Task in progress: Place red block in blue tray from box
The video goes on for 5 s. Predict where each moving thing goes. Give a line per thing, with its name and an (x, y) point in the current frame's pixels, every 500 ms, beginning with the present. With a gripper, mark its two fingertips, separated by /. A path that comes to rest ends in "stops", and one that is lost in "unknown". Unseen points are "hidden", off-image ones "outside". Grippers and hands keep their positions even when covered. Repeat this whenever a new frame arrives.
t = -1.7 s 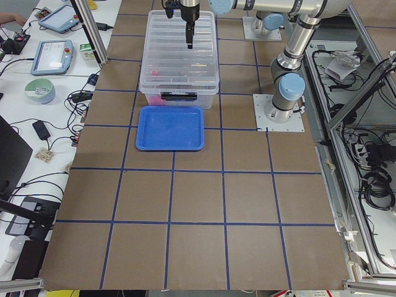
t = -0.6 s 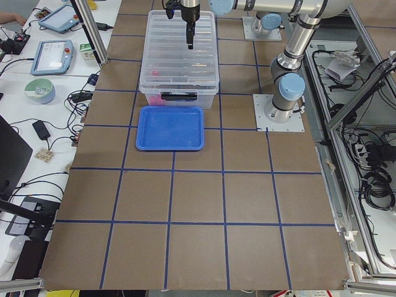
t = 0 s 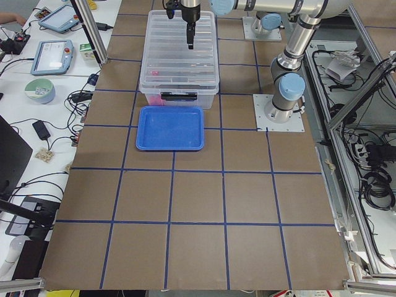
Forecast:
clear plastic box lid: (180, 50) (181, 40) (181, 31) (182, 22) stops
robot's left gripper: (191, 49)/(192, 37) (191, 49)/(192, 36) (191, 49)/(192, 37) (191, 50)/(192, 37) (190, 51)/(192, 39) (182, 65)/(185, 53) (181, 78)/(185, 66) (185, 86)/(188, 74) (191, 91)/(191, 79) (191, 94)/(191, 82) (192, 97)/(192, 85)
robot's right gripper: (185, 15)/(186, 7) (184, 11)/(185, 2) (185, 3)/outside outside outside outside outside stops

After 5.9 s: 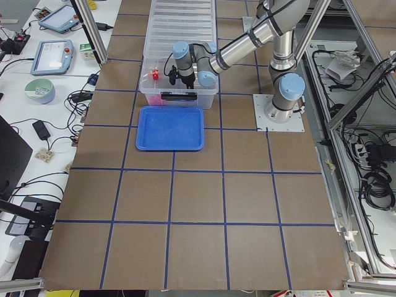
clear plastic box lid: (182, 22) (182, 22) (182, 22) (182, 22) (182, 22) (182, 22) (182, 22) (182, 22) (182, 22) (182, 24) (181, 30)
red block: hidden hidden (180, 77) (178, 87) (175, 103) (174, 123) (173, 131) stops
robot's left gripper: (193, 99)/(193, 91) (190, 96)/(190, 91) (184, 84)/(184, 80) (180, 83)/(180, 78) (177, 110)/(178, 104) (176, 131)/(177, 125) (176, 136)/(176, 130) (174, 135)/(175, 122) (172, 105)/(174, 89) (177, 74)/(179, 60) (183, 54)/(185, 42)
robot's right gripper: outside outside outside outside outside outside outside outside outside outside (181, 3)/outside

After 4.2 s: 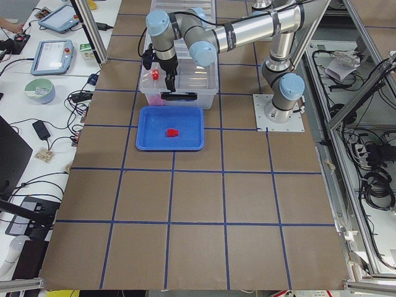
clear plastic box lid: (182, 22) (181, 26) (181, 34) (180, 43) (180, 48) stops
robot's left gripper: (174, 91)/(175, 76) (180, 63)/(181, 50) (183, 52)/(185, 39) (184, 49)/(186, 37) stops
robot's right gripper: outside (182, 0)/outside (180, 5)/outside (179, 10)/(181, 2) (175, 7)/outside outside outside stops

